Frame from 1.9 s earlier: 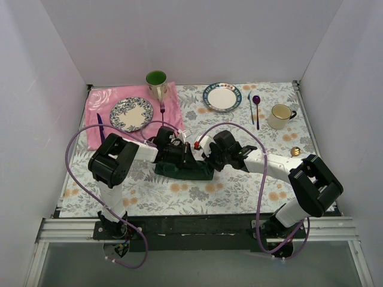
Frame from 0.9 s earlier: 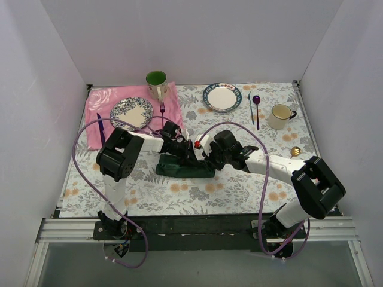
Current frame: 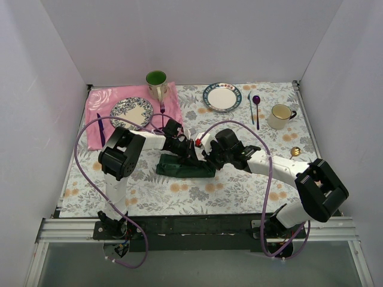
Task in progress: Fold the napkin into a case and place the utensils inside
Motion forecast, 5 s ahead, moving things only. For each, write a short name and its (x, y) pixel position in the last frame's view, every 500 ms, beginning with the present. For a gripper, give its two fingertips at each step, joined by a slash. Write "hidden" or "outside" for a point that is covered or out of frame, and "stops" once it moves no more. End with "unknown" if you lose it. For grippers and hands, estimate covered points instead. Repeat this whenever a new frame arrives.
dark green napkin: (186, 167) (186, 167) (186, 167) (186, 167) (187, 168) (186, 173) (184, 179) (182, 181) (182, 181) (182, 181) (182, 177)
robot's left gripper: (200, 167)/(201, 167) (200, 167)/(201, 167) (200, 167)/(201, 167) (201, 167)/(201, 167) (188, 164)/(193, 162) (166, 154)/(170, 158) (174, 171)/(175, 180) (179, 174)/(181, 181) (180, 178)/(182, 183) (182, 178)/(182, 179) (182, 174)/(183, 174)

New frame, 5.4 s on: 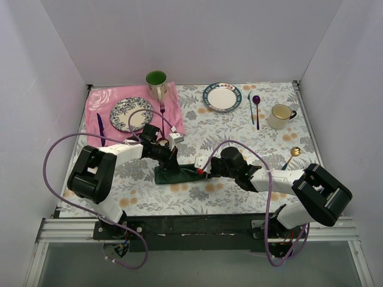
robot's right gripper: (202, 165)/(202, 165) (202, 167)/(202, 167) (202, 167)/(202, 167) (201, 166)/(201, 166) (198, 154)/(199, 147) (202, 158)/(206, 142) (203, 162)/(206, 147) (206, 156)/(209, 147) (205, 153)/(205, 153) (203, 154)/(207, 143) (204, 148)/(208, 139)

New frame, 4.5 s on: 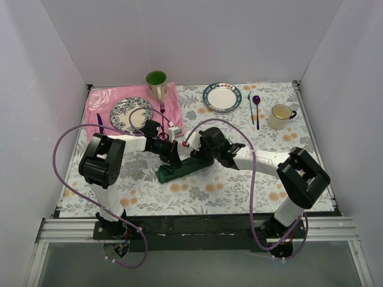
robot's left gripper: (181, 165)/(181, 165) (181, 165)/(181, 165) (181, 165)/(181, 165) (181, 165)/(181, 165) (177, 165)/(178, 165) (171, 157)/(177, 159) (181, 157)/(186, 160) (185, 160)/(187, 161) stops
robot's right gripper: (202, 153)/(207, 141) (204, 149)/(208, 140) (206, 156)/(210, 145) (204, 153)/(204, 153) (204, 154)/(204, 154) (206, 154)/(206, 154) (206, 154)/(206, 154) (206, 154)/(206, 154) (206, 155)/(207, 151) (199, 153)/(204, 139) (206, 158)/(211, 144)

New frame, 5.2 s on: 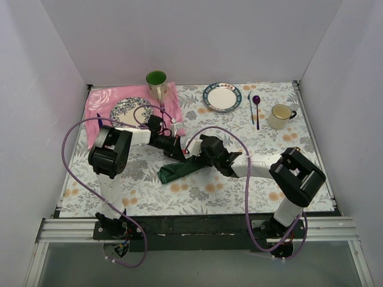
dark green napkin: (184, 169) (186, 169) (185, 169) (184, 166) (183, 163) (179, 157) (183, 163) (187, 170) stops
robot's left gripper: (185, 161)/(186, 161) (185, 161)/(186, 162) (185, 161)/(186, 161) (185, 161)/(186, 161) (181, 158)/(182, 158) (180, 148)/(181, 148) (188, 167)/(188, 168) (191, 174)/(194, 180) (175, 172)/(177, 175) (170, 183)/(172, 185) (165, 160)/(169, 166)
robot's right gripper: (206, 154)/(211, 141) (205, 151)/(210, 139) (204, 151)/(208, 138) (197, 152)/(198, 147) (212, 139)/(214, 137) (215, 136)/(217, 135) (216, 135)/(219, 133) (212, 137)/(214, 135) (197, 159)/(199, 157) (204, 170)/(206, 168) (199, 183)/(202, 177)

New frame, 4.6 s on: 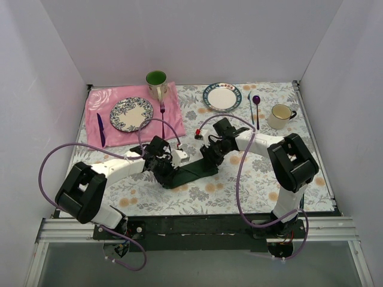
dark green napkin: (189, 173) (188, 172) (187, 171) (191, 171) (196, 170) (198, 165) stops
robot's left gripper: (170, 182)/(171, 184) (164, 156)/(168, 162) (161, 167)/(165, 171) (163, 166)/(167, 170) (178, 152)/(183, 155) (184, 145)/(191, 149) (164, 102)/(183, 112) (162, 117)/(181, 123) stops
robot's right gripper: (204, 171)/(206, 168) (198, 178)/(201, 171) (204, 170)/(210, 160) (204, 188)/(210, 177) (200, 194)/(205, 184) (212, 170)/(221, 159) (256, 140)/(274, 129) (295, 167)/(312, 167) (301, 177)/(310, 178) (301, 187)/(308, 188) (301, 187)/(306, 188)

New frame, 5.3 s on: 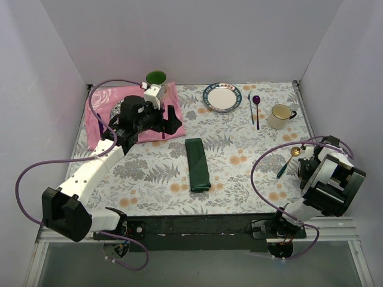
gold fork with dark green handle: hidden (286, 149) (257, 144) (231, 142) (226, 144) (225, 146) (222, 147) (195, 145) (188, 145) stops
robot's left gripper: (163, 117)/(182, 123) (164, 118)/(182, 124) (180, 114)/(192, 119) (199, 121)/(206, 124) (214, 124)/(220, 128) (220, 120)/(223, 121) (220, 122)/(221, 123) (189, 121)/(189, 121) (187, 125)/(188, 125) (188, 121)/(188, 122) (188, 126)/(189, 127)
robot's right gripper: (303, 187)/(303, 187) (307, 165)/(307, 165) (250, 139)/(250, 139) (230, 140)/(230, 140) (225, 143)/(225, 143) (223, 144)/(223, 144) (217, 146)/(227, 142) (221, 141)/(234, 131) (224, 151)/(234, 141) (224, 156)/(231, 148) (225, 159)/(229, 153)

